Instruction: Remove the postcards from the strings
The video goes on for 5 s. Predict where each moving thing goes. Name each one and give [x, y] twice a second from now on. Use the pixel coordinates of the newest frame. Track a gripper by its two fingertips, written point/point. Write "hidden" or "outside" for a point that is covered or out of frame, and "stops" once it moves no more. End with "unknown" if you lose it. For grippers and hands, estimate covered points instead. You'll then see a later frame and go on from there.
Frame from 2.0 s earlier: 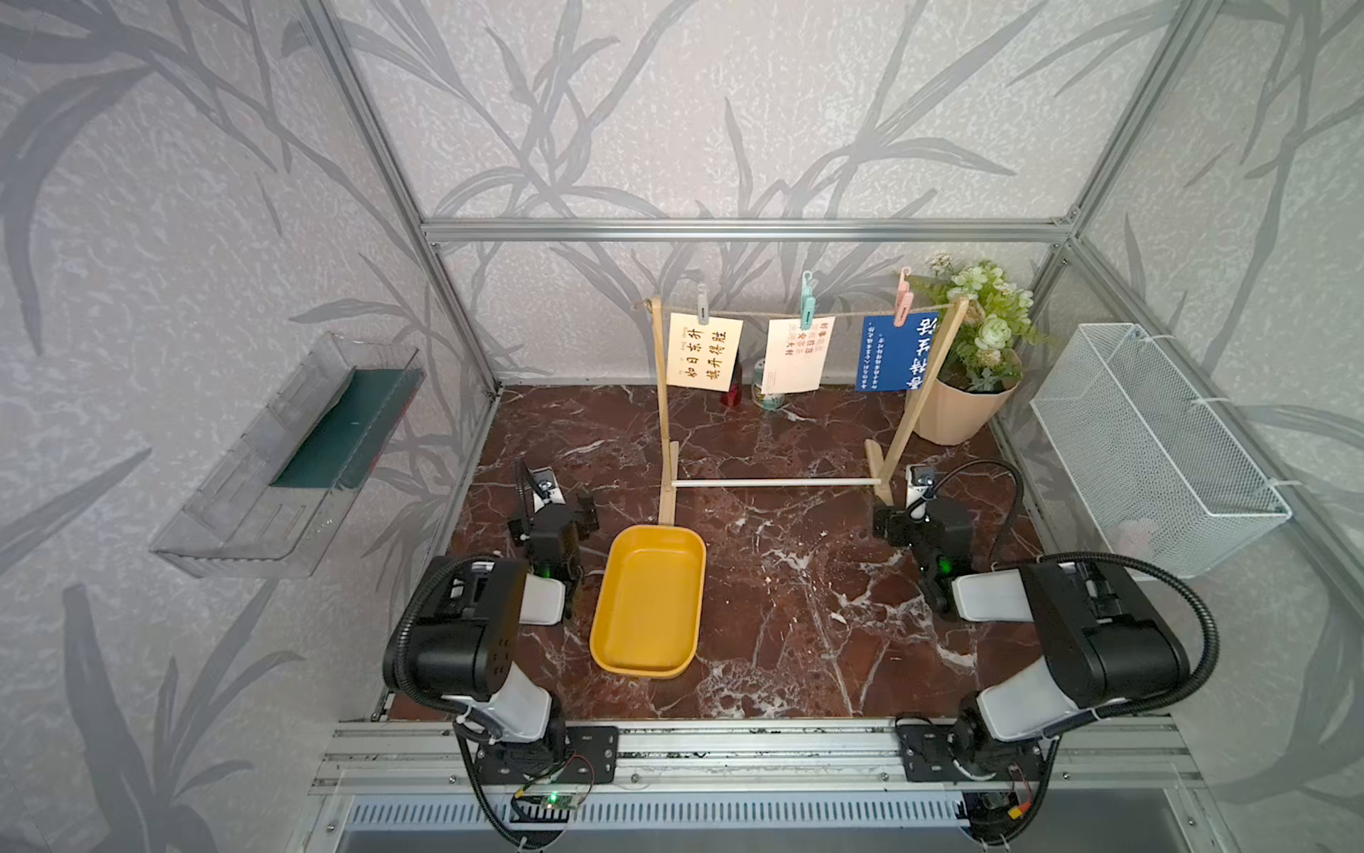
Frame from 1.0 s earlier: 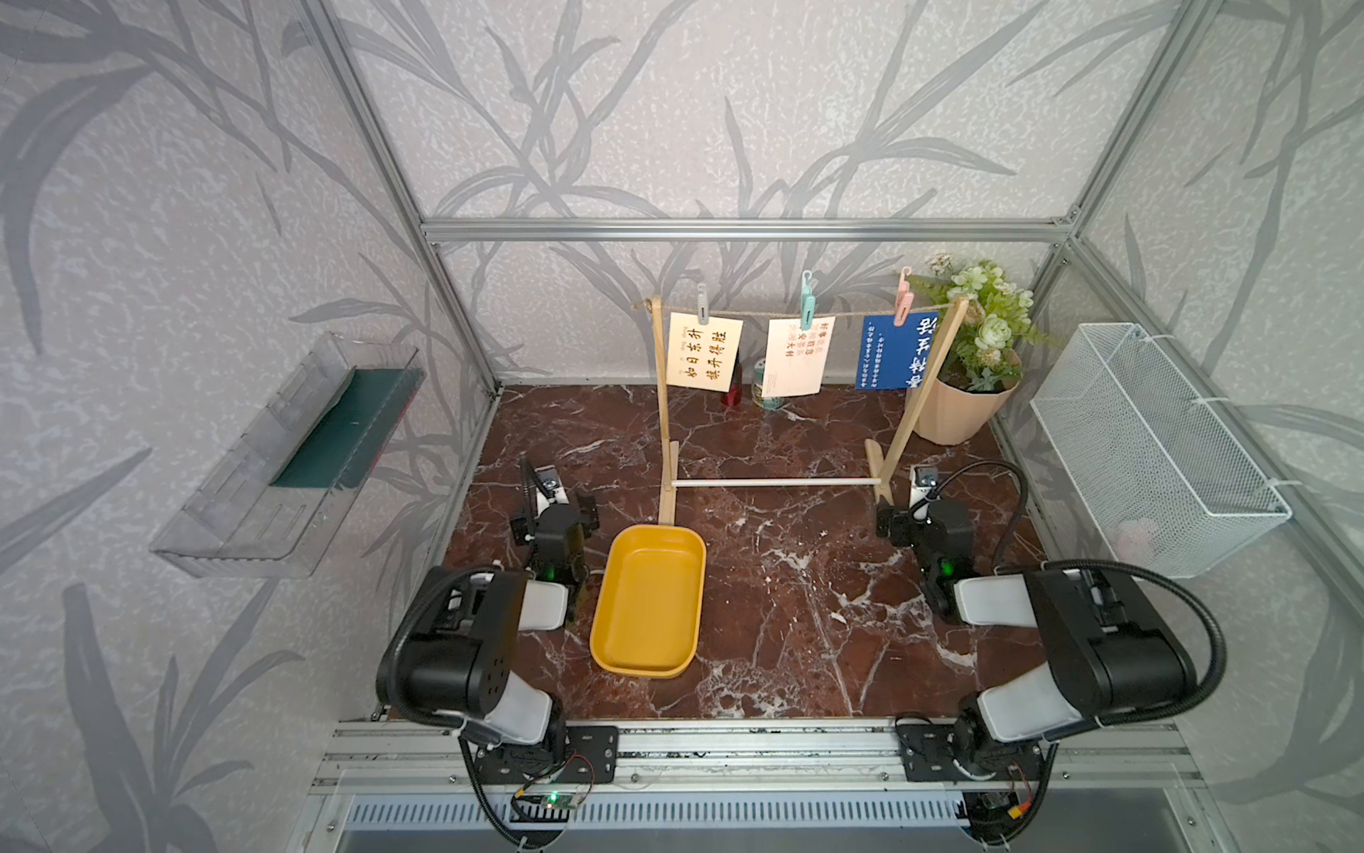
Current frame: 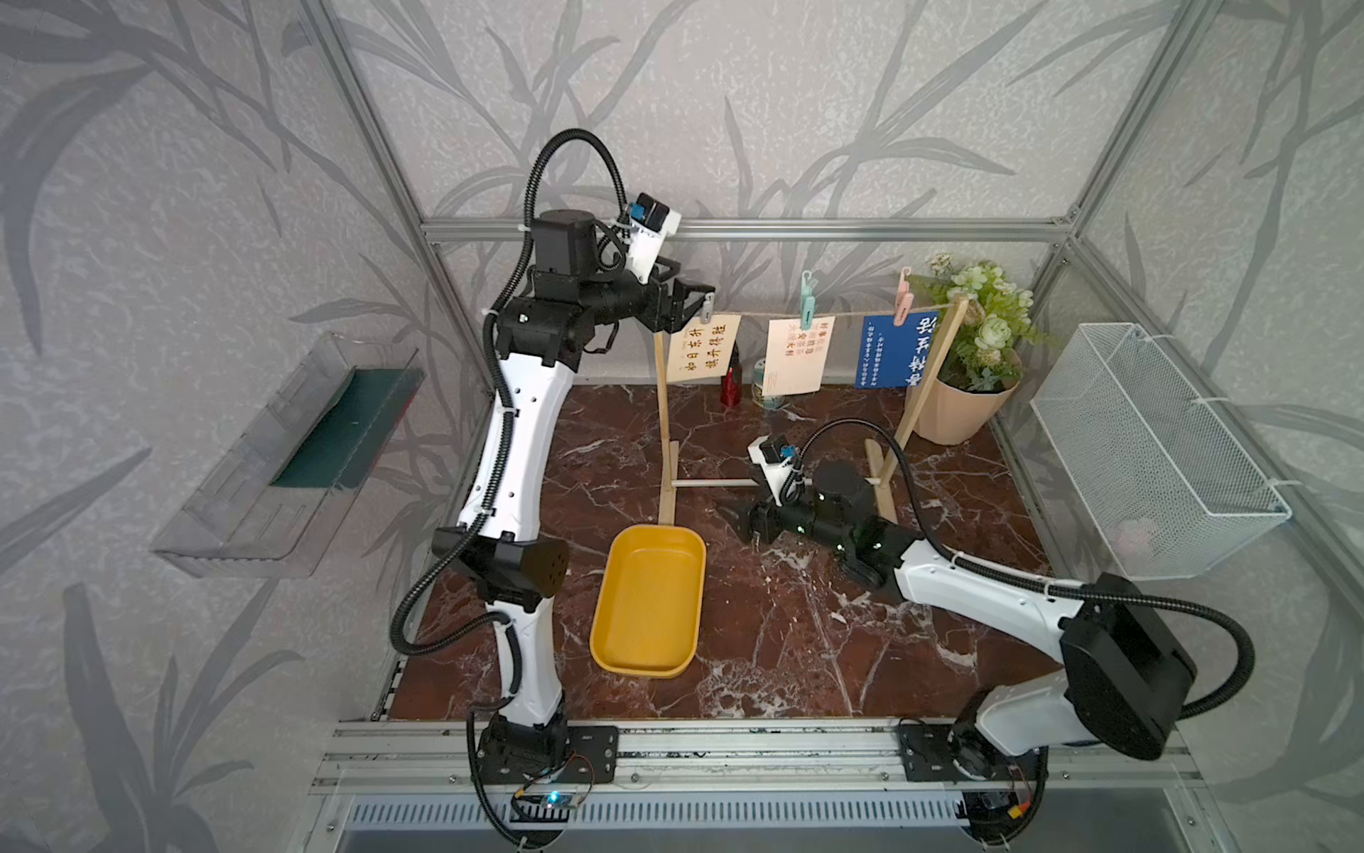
robot's left gripper: [681, 267]/[713, 291] [701, 262]/[728, 290] [710, 265]/[735, 297] [705, 267]/[731, 299] [702, 269]/[728, 298] stops
robot's right gripper: [715, 502]/[747, 472] [710, 503]/[742, 473] [701, 502]/[732, 472] [694, 504]/[726, 473] [690, 506]/[722, 475] [685, 499]/[717, 469] [712, 452]/[746, 436] [714, 414]/[748, 398] stops

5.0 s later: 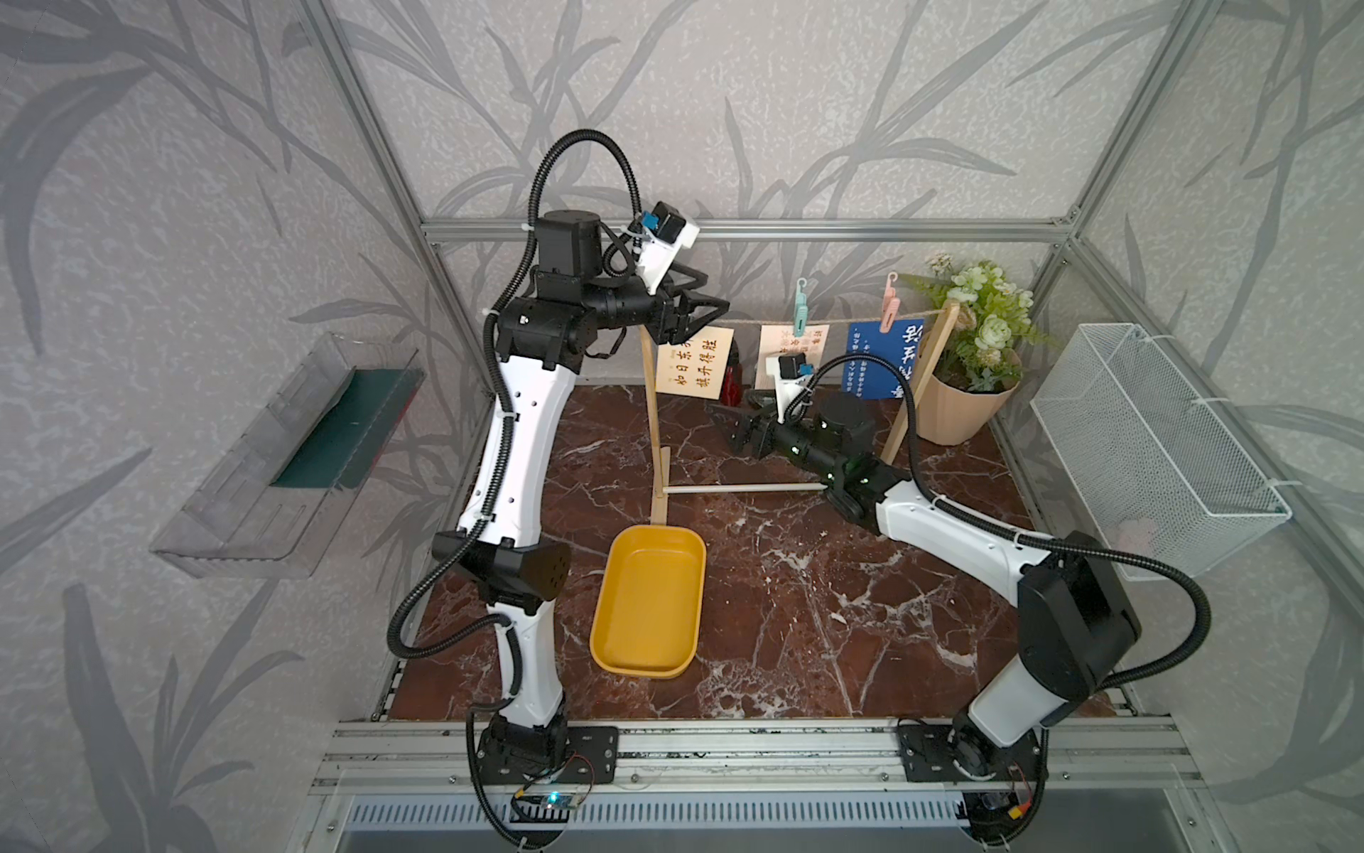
robot's right gripper: [711, 408]/[744, 393] [710, 409]/[743, 395] [711, 394]/[751, 374] [704, 389]/[743, 366] [705, 370]/[726, 355] [704, 373]/[711, 367] stops

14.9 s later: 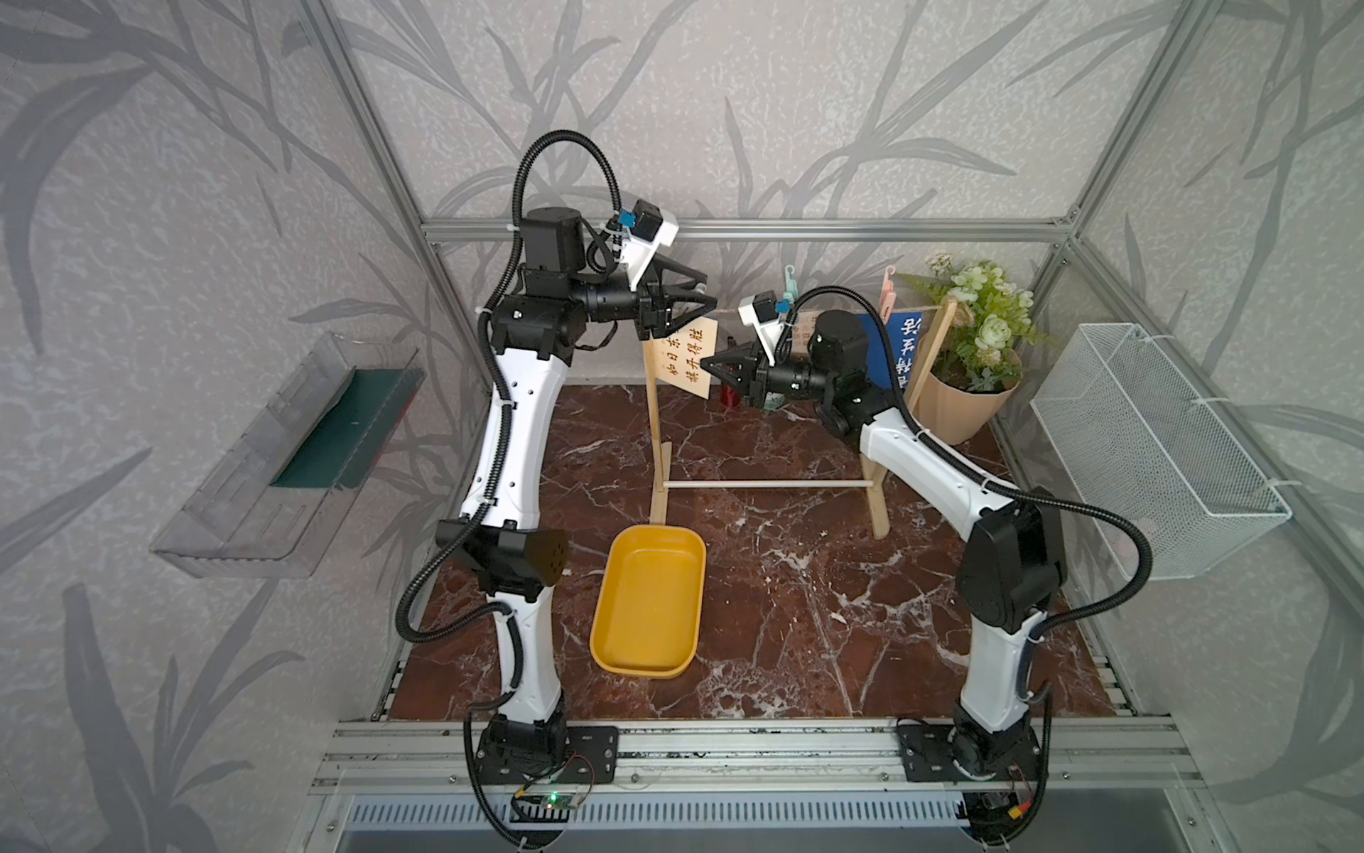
cream postcard with dark calligraphy: [684, 354] [684, 356] [683, 357] [682, 358] [683, 362] [684, 367] [686, 372] [680, 391] [682, 396] stops
robot's left gripper: [703, 279]/[713, 302] [701, 286]/[709, 306] [706, 296]/[713, 311] [710, 301]/[714, 310] [712, 303]/[713, 305] [712, 302]/[713, 304] [712, 299]/[713, 301] [709, 268]/[710, 270] [704, 266]/[705, 268] [700, 281]/[701, 283] [703, 304]/[705, 307]
robot's right gripper: [701, 363]/[701, 361] [701, 364]/[701, 363] [701, 365]/[701, 363] [701, 366]/[702, 365] [701, 367]/[702, 366] [701, 366]/[702, 365] [703, 373]/[704, 372] [699, 400]/[700, 398] [700, 405]/[701, 404] stops

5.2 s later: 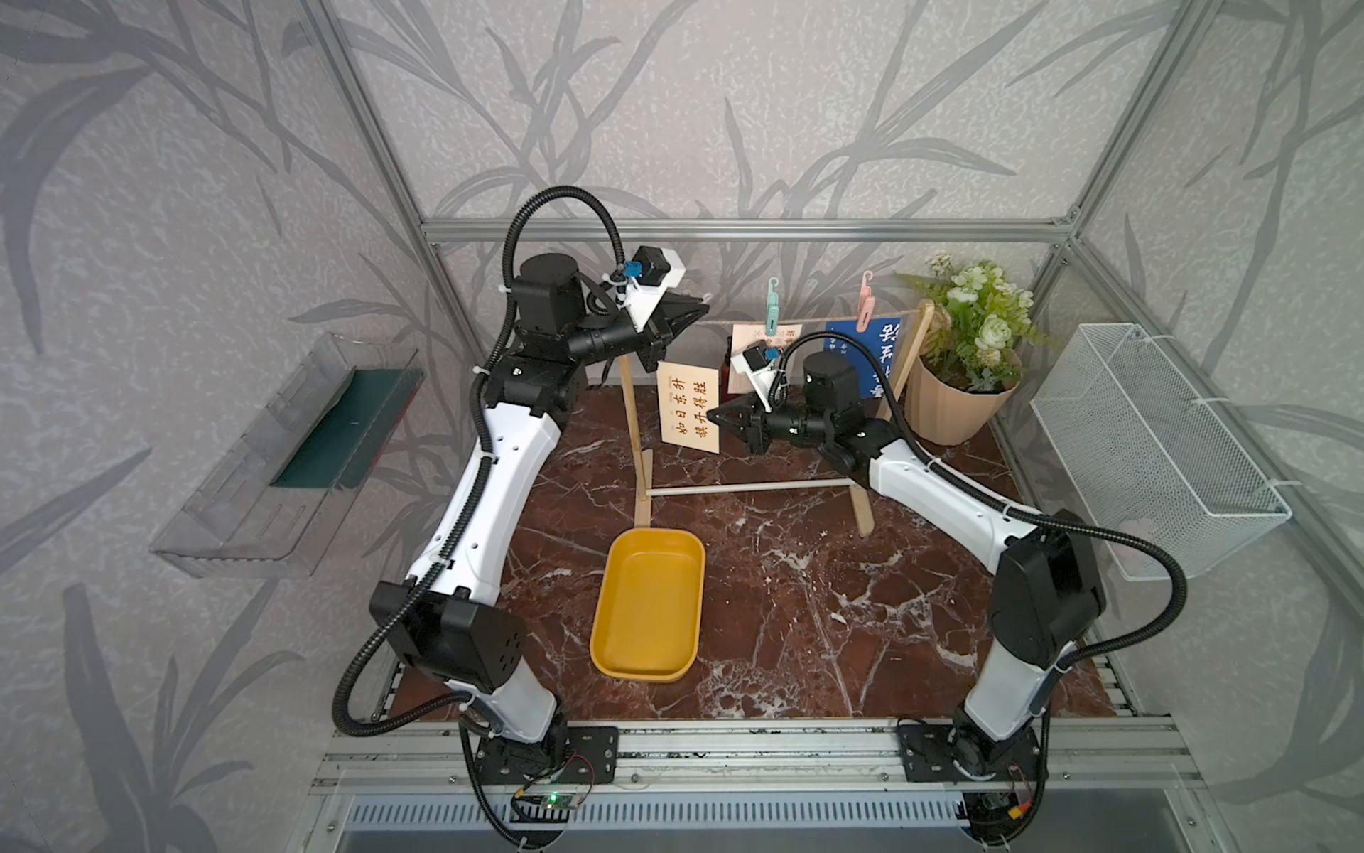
cream postcard with dark calligraphy: [688, 407] [690, 409] [693, 411] [695, 412] [697, 397] [695, 390] [705, 444] [716, 497] [727, 550] [759, 600] [741, 608]
white clothespin: [699, 311] [699, 303] [695, 287] [690, 271] [690, 281] [684, 320] [686, 325] stops
robot's left gripper: [703, 304]/[705, 307] [703, 296]/[705, 298] [698, 269]/[700, 271] [696, 261]/[698, 263] [697, 271]/[699, 273] [695, 276]/[702, 285] [689, 276]/[699, 291] [665, 318]/[687, 342] [634, 397]/[670, 412] [639, 400]/[674, 410] [663, 383]/[691, 394]
robot's right gripper: [707, 416]/[708, 414] [708, 419]/[709, 418] [707, 419]/[709, 418] [714, 422]/[715, 420] [715, 407]/[717, 406] [714, 399]/[715, 398] [714, 400]/[715, 399] [711, 453]/[713, 451] [747, 555]/[748, 554] [767, 598]/[784, 598] [744, 567]/[768, 561]

